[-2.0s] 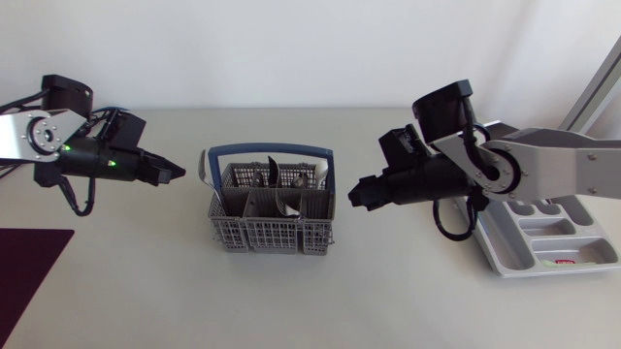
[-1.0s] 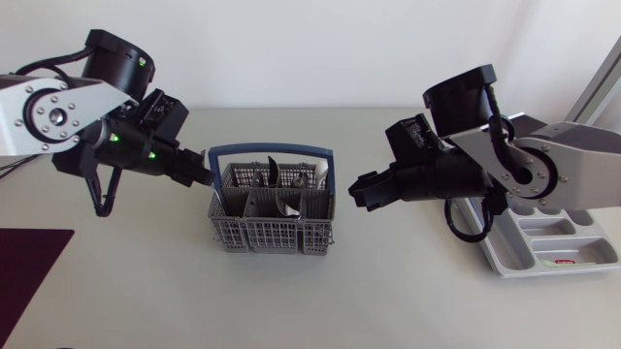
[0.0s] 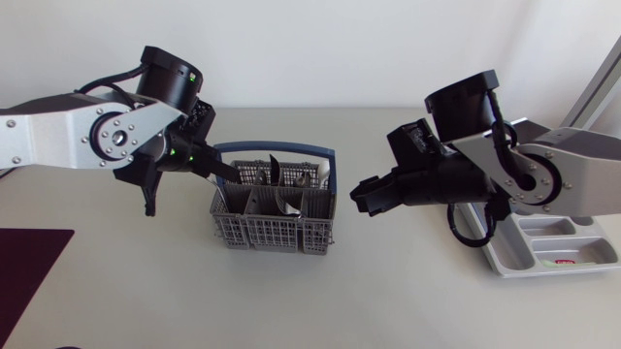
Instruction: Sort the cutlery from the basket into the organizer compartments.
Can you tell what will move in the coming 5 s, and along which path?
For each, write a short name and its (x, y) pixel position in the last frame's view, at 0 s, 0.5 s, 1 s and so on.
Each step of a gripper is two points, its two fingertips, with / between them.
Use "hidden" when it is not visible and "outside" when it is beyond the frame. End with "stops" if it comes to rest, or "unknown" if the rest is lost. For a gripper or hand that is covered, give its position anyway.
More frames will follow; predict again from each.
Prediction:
silver fork: (222, 194) (217, 180) (216, 153) (238, 141) (269, 153) (284, 161) (300, 169) (306, 176) (308, 182) (365, 180) (476, 171)
robot's left gripper: (205, 164)/(208, 164) (201, 162)/(201, 162) (189, 121)/(189, 121) (204, 88)/(204, 88) (251, 115)/(251, 115) (275, 120)/(275, 121) (280, 127)/(281, 127) (280, 128)/(280, 128) (261, 116)/(275, 119) (217, 81)/(242, 81) (228, 129)/(253, 142)
robot's right gripper: (350, 198)/(372, 189) (348, 197)/(371, 188) (348, 183)/(372, 172) (335, 171)/(361, 150) (303, 173)/(331, 146) (290, 178)/(313, 156) (286, 161)/(299, 150) (290, 161)/(294, 157) (295, 175)/(295, 175) (352, 172)/(353, 172) (463, 160)/(463, 160)

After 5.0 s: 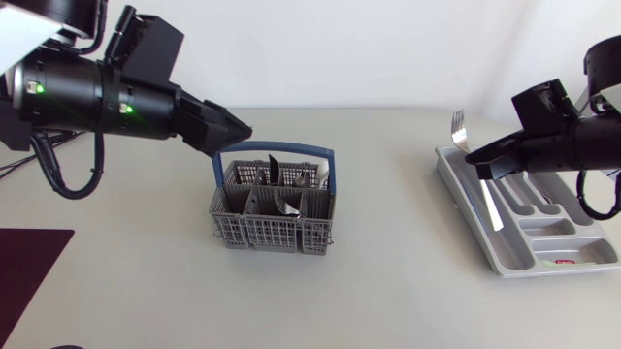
silver fork: (476, 171) (515, 173) (534, 168) (524, 177) (514, 185) (514, 185) (514, 185) hidden hidden hidden hidden
silver fork: (292, 212) (292, 212) (292, 212) (292, 212) (292, 212) (292, 212) (292, 212) (292, 212) (292, 212) (299, 211) (306, 212)
robot's left gripper: (228, 129)/(253, 142) (244, 157)/(267, 175) (247, 169)/(270, 189) (249, 183)/(272, 204) (252, 189)/(274, 210) (241, 189)/(263, 208) (240, 187)/(260, 201) (253, 188)/(271, 200) (265, 194)/(281, 205) (268, 199)/(275, 204) (283, 201)/(284, 202)
robot's right gripper: (463, 160)/(463, 160) (508, 161)/(509, 161) (528, 160)/(528, 160) (518, 174)/(518, 174) (514, 176)/(525, 175) (501, 156)/(522, 152) (433, 160)/(456, 145) (384, 191)/(405, 170) (380, 200)/(400, 178) (379, 208)/(399, 186) (381, 211)/(401, 189)

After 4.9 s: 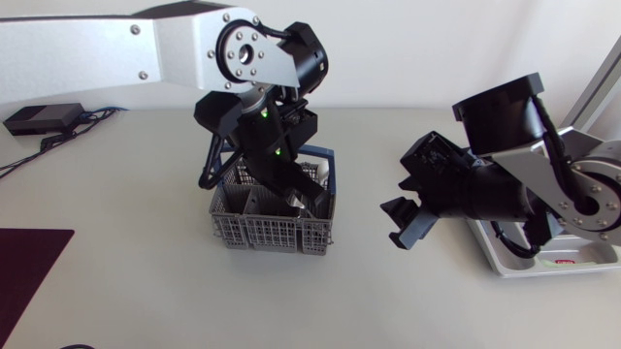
silver fork: (305, 211) (313, 213) (314, 201) (314, 194) (313, 193) (311, 194) (319, 188) (343, 171) (398, 148) (489, 153) (531, 159)
robot's left gripper: (281, 202)/(284, 204) (289, 196)/(289, 196) (287, 176)/(287, 177) (282, 170)/(282, 170) (281, 170)/(281, 170) (279, 170)/(279, 171) (269, 156)/(280, 165) (212, 33)/(243, 43) (218, 76)/(246, 88) (244, 133)/(268, 150) (252, 162)/(274, 181)
robot's right gripper: (381, 210)/(401, 188) (376, 212)/(395, 189) (338, 221)/(357, 195) (300, 201)/(320, 175) (297, 198)/(313, 181) (302, 190)/(304, 188) (303, 189)/(304, 188) (322, 175)/(323, 175) (383, 153)/(383, 153) (478, 154)/(478, 154) (526, 157)/(526, 157)

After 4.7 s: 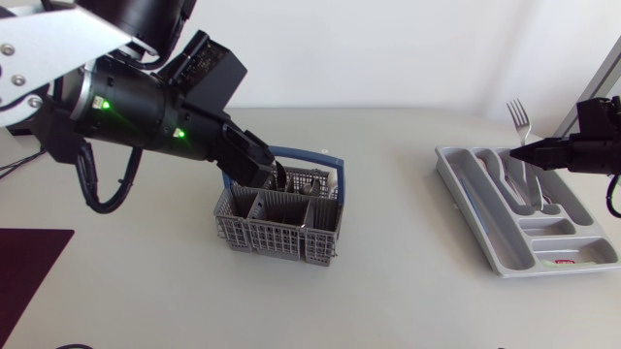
silver fork: (526, 155) (534, 161) (542, 168) (531, 172) (519, 176) (514, 179) stops
robot's left gripper: (250, 150)/(273, 169) (256, 167)/(278, 188) (264, 171)/(286, 194) (263, 173)/(285, 196) (261, 169)/(284, 193) (255, 170)/(278, 194) (228, 165)/(252, 188) (200, 185)/(222, 204) (205, 209)/(215, 219) (204, 219)/(208, 223) (203, 219)/(207, 223)
robot's right gripper: (506, 155)/(506, 155) (525, 161)/(525, 161) (526, 167)/(526, 167) (514, 178)/(514, 178) (507, 182)/(508, 182) (504, 184)/(511, 186) (517, 166)/(540, 165) (436, 167)/(461, 156) (380, 179)/(403, 166) (355, 180)/(378, 167) (328, 199)/(352, 177)

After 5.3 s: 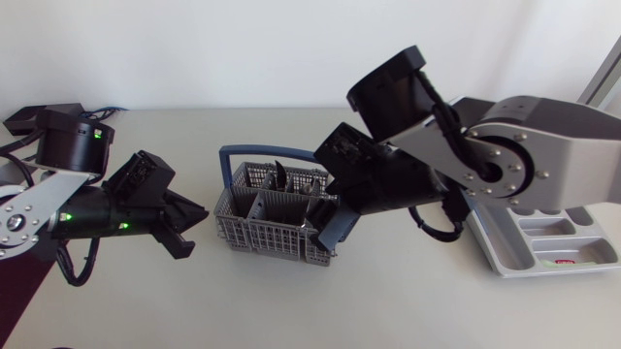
robot's left gripper: (205, 217)/(209, 222) (204, 217)/(209, 222) (205, 217)/(210, 222) (206, 219)/(210, 224) (204, 219)/(209, 223) (199, 213)/(203, 217) (204, 208)/(207, 211) (221, 215)/(224, 218) (232, 231)/(236, 236) (238, 257)/(241, 263) (222, 243)/(225, 250)
robot's right gripper: (306, 221)/(329, 194) (291, 224)/(312, 197) (286, 218)/(305, 191) (288, 223)/(306, 195) (290, 225)/(307, 196) (307, 227)/(326, 196) (345, 233)/(366, 204) (345, 225)/(352, 217) (354, 209)/(358, 205) (354, 198)/(359, 193) (355, 194)/(365, 184)

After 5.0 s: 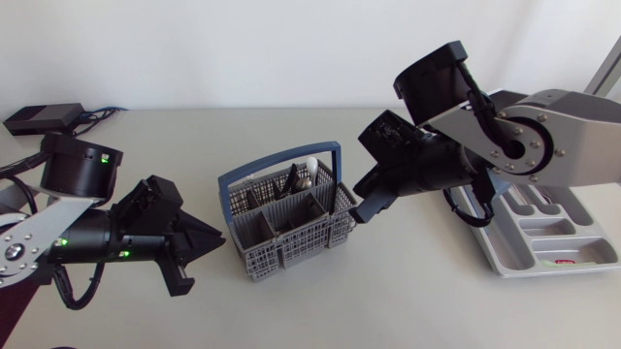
robot's left gripper: (222, 243)/(225, 250) (248, 229)/(252, 238) (286, 217)/(292, 228) (306, 211)/(314, 222) (321, 207)/(329, 218) (325, 208)/(334, 218) (322, 207)/(331, 217) (312, 206)/(320, 216) (299, 171)/(310, 182) (258, 188)/(269, 200) (249, 205)/(258, 217)
robot's right gripper: (355, 194)/(365, 184) (358, 203)/(368, 192) (371, 218)/(381, 206) (384, 218)/(395, 206) (399, 225)/(410, 214) (405, 230)/(417, 217) (405, 229)/(418, 216) (401, 232)/(414, 218) (370, 229)/(383, 213) (322, 203)/(337, 191) (318, 209)/(333, 200)

